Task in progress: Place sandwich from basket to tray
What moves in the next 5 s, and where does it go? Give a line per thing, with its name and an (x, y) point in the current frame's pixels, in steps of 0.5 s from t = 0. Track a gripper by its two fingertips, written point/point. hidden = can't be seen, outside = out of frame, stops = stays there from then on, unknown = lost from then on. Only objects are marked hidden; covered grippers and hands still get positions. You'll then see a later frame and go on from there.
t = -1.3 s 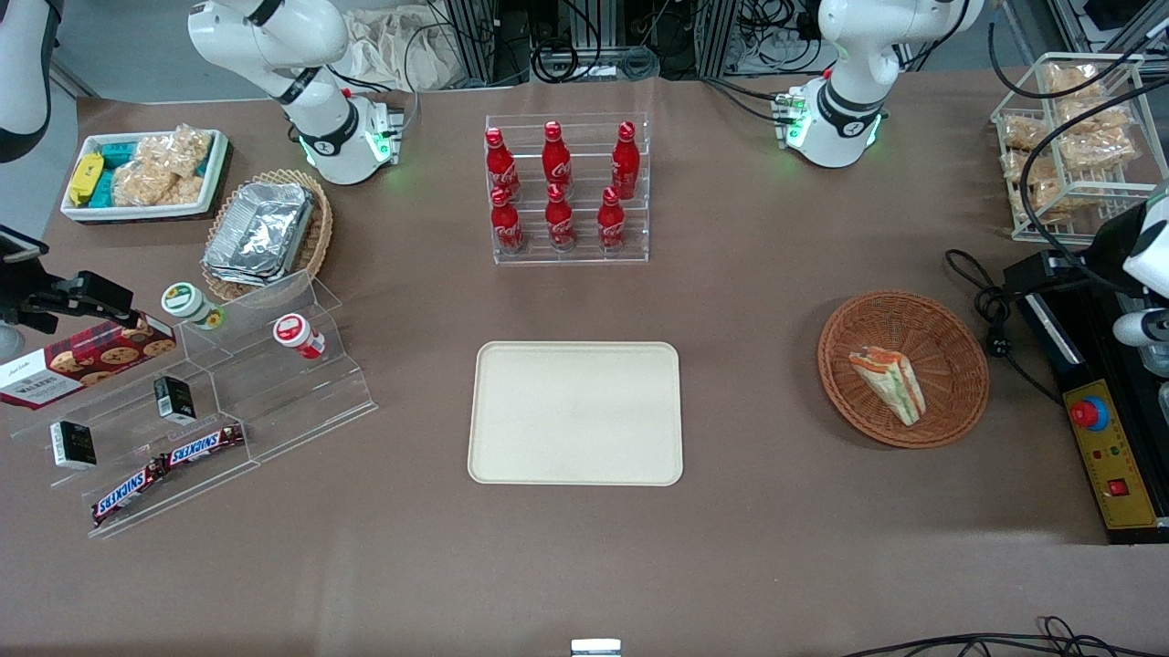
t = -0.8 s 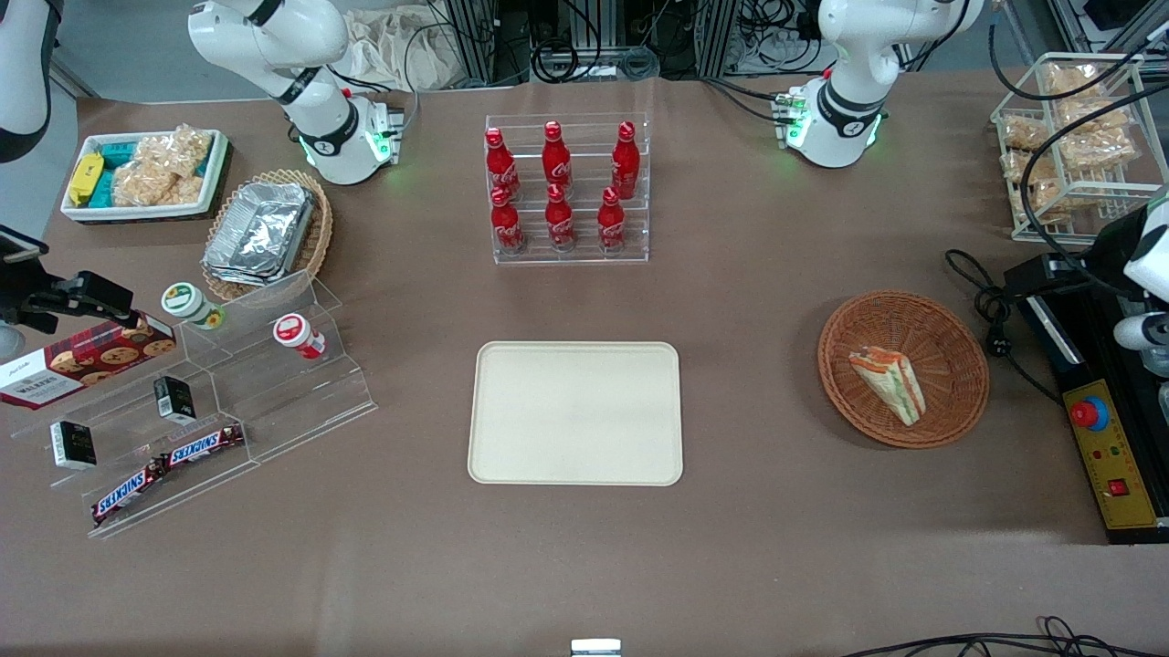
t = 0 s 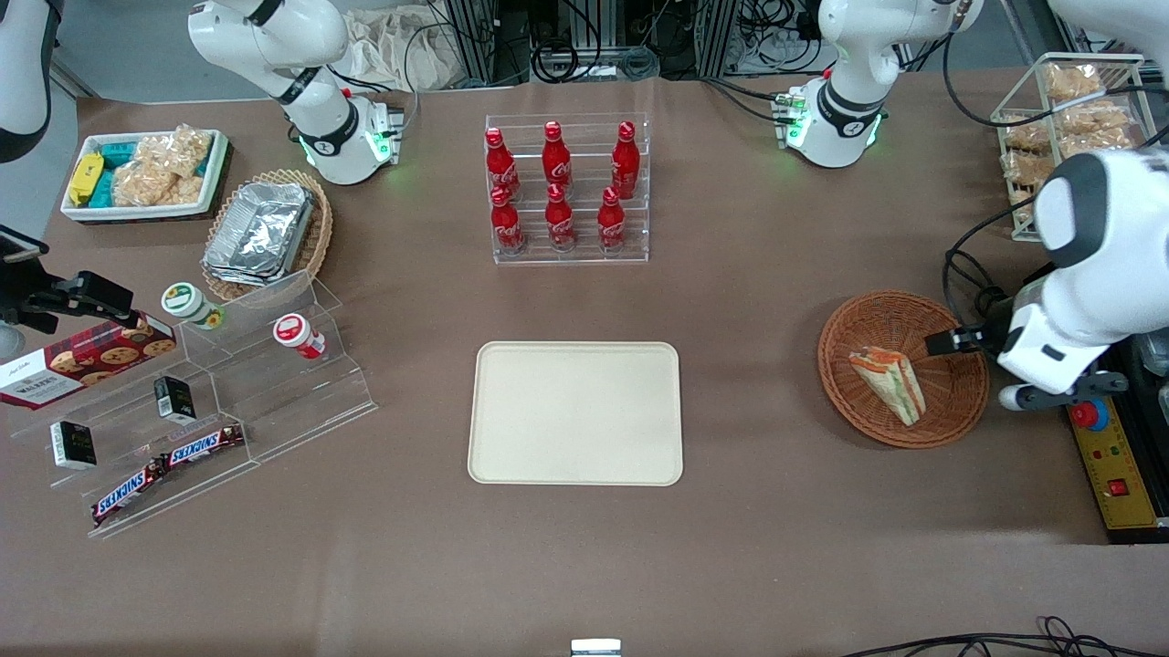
wrapped triangular sandwich: (889, 381) (889, 381) (889, 381) (892, 380) (900, 371) (890, 355) hidden hidden hidden hidden hidden
gripper: (932, 359)/(991, 347) (900, 389)/(943, 364) (893, 399)/(927, 370) (889, 397)/(913, 376) (920, 377)/(932, 368) (932, 349)/(941, 344) (768, 370)/(778, 368) (678, 394)/(687, 394) (659, 420)/(667, 419) (653, 428)/(661, 426) (633, 421)/(653, 417)

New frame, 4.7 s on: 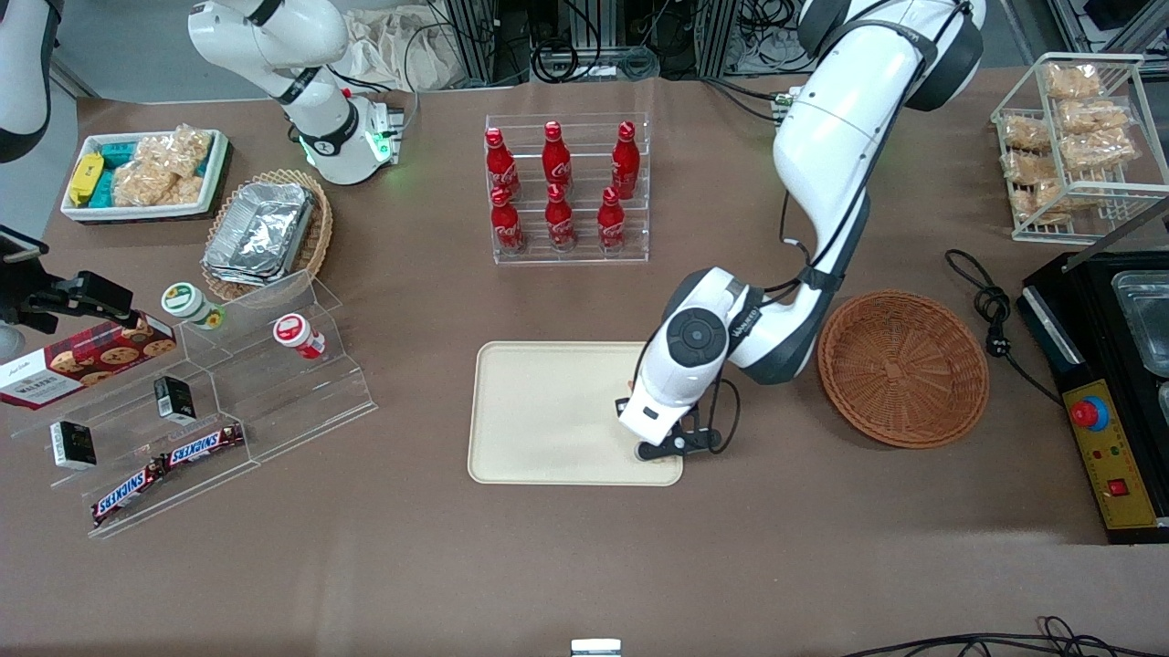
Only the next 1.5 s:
gripper: (645, 423)/(653, 421) (631, 424)/(662, 417) (644, 431)/(694, 418) (760, 385)/(824, 381)

